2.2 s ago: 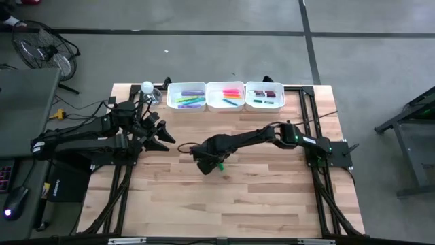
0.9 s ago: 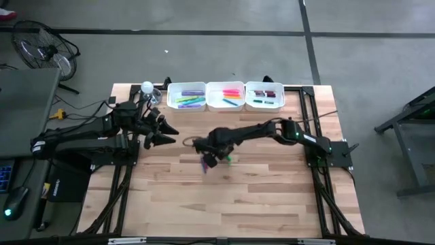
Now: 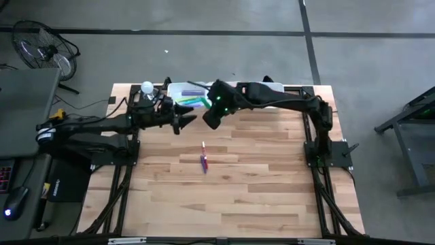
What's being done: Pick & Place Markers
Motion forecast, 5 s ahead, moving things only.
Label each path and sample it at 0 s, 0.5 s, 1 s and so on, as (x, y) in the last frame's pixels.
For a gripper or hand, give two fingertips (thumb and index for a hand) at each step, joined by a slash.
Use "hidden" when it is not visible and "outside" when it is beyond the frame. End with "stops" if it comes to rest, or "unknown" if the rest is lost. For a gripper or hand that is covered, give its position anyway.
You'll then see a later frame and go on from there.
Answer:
green marker: (207, 105) (202, 107) (200, 107) (201, 105) (204, 102) (205, 102) (205, 102) (202, 98) (191, 95) (185, 96) (185, 99)
robot's left gripper: (194, 109)/(196, 117) (201, 102)/(203, 110) (206, 99)/(207, 108) (208, 100)/(209, 108) (208, 100)/(209, 106) (208, 102)/(209, 104) (208, 101)/(208, 103) (204, 94)/(205, 95) (193, 92)/(194, 93) (186, 92)/(188, 93) (187, 94)/(188, 96)
robot's right gripper: (210, 112)/(212, 111) (204, 113)/(206, 111) (202, 113)/(203, 111) (204, 110)/(205, 108) (206, 107)/(207, 105) (206, 108)/(207, 105) (206, 109)/(208, 104) (221, 95)/(225, 87) (234, 88)/(240, 80) stops

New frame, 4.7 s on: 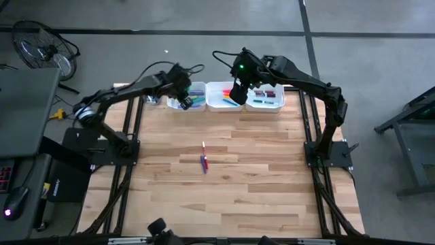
robot's left gripper: (186, 91)/(187, 93) (186, 95)/(187, 98) (186, 98)/(186, 100) (183, 97)/(184, 105) (184, 96)/(188, 103) (185, 99)/(189, 108) (175, 121)/(178, 130) (163, 128)/(164, 138) (160, 132)/(160, 142) stops
robot's right gripper: (234, 88)/(239, 80) (235, 87)/(240, 79) (234, 87)/(240, 79) (234, 87)/(240, 80) (233, 90)/(239, 83) (226, 102)/(232, 95) (209, 119)/(215, 113) (186, 140)/(193, 134) (187, 144)/(192, 140) (192, 160)/(192, 154) (192, 164)/(190, 157)

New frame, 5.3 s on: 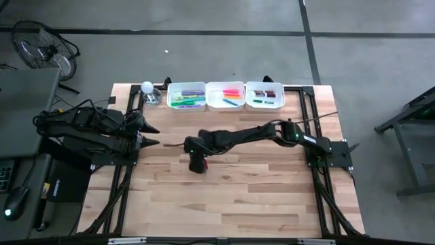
red and white marker: (205, 155) (205, 155) (205, 156) (207, 156) (209, 157) (211, 156) (213, 153) (215, 149) (223, 143) (241, 133) (248, 113)
robot's right gripper: (191, 157)/(193, 151) (202, 150)/(207, 147) (202, 152)/(207, 149) (207, 154)/(212, 152) (210, 160)/(213, 159) (212, 166)/(214, 165) (213, 162)/(214, 161) (214, 150)/(215, 149) (222, 148)/(222, 147) (243, 135)/(243, 134) (247, 115)/(247, 114)

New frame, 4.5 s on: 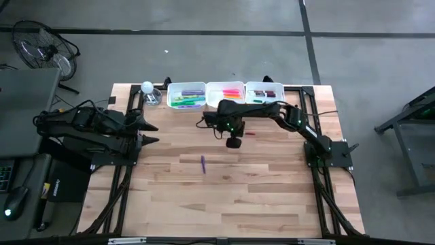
red and white marker: (241, 133) (248, 113) (253, 102) (258, 95) (263, 89) (263, 91) (262, 102) (262, 104) (262, 104) (262, 104) hidden
hand on the right: outside outside outside outside (293, 231)/(304, 212) (292, 230)/(303, 210) (290, 232)/(302, 214) (285, 238)/(296, 221) outside outside outside
robot's left gripper: (158, 130)/(159, 139) (158, 125)/(160, 135) (158, 122)/(161, 131) (157, 119)/(161, 127) (158, 116)/(163, 123) (160, 117)/(164, 124) (161, 118)/(165, 125) (161, 118)/(165, 126) (162, 124)/(165, 132) (164, 135)/(166, 143) (169, 145)/(169, 154)
robot's right gripper: (243, 135)/(243, 134) (247, 115)/(247, 114) (257, 98)/(257, 97) (257, 91)/(257, 90) (260, 89)/(260, 88) (262, 89)/(262, 88) (261, 91)/(261, 89) (260, 93)/(261, 91) (256, 101)/(257, 99) (246, 116)/(247, 114) (235, 136)/(236, 134)

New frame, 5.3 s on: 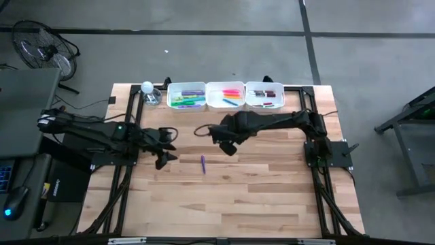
robot's left gripper: (175, 149)/(176, 157) (185, 156)/(190, 160) (196, 160)/(203, 162) (201, 162)/(209, 164) (196, 164)/(203, 168) (195, 164)/(200, 171) (196, 164)/(201, 172) (198, 164)/(201, 171) (201, 168)/(201, 169) (209, 163)/(209, 164) (223, 141)/(223, 142)
robot's right gripper: (241, 134)/(242, 132) (256, 149)/(258, 148) (271, 145)/(273, 144) (273, 148)/(275, 146) (270, 148)/(271, 147) (265, 149)/(267, 147) stops

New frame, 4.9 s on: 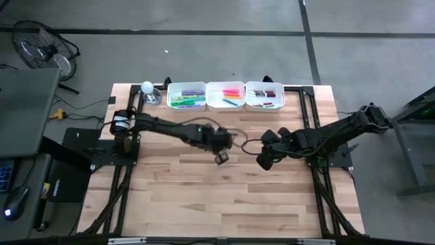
purple marker: hidden hidden (222, 103) (216, 94) (218, 91) (220, 90) (216, 94) (211, 96) (210, 97) hidden (210, 97)
robot's left gripper: (220, 146)/(220, 146) (224, 121)/(225, 122) (218, 105)/(219, 106) (210, 95)/(211, 96) (213, 90)/(213, 91) (215, 91)/(216, 92) (215, 89)/(216, 91) (216, 86)/(217, 92) (212, 96)/(214, 101) (223, 118)/(224, 125) (216, 154)/(216, 161)
robot's right gripper: (263, 149)/(264, 147) (263, 149)/(264, 148) (263, 150)/(264, 148) (263, 149)/(264, 148) (263, 149)/(264, 147) (263, 149)/(264, 147) (263, 149)/(264, 148) (263, 150)/(264, 148) (268, 154)/(270, 152) (275, 156)/(276, 154) (269, 157)/(269, 156)

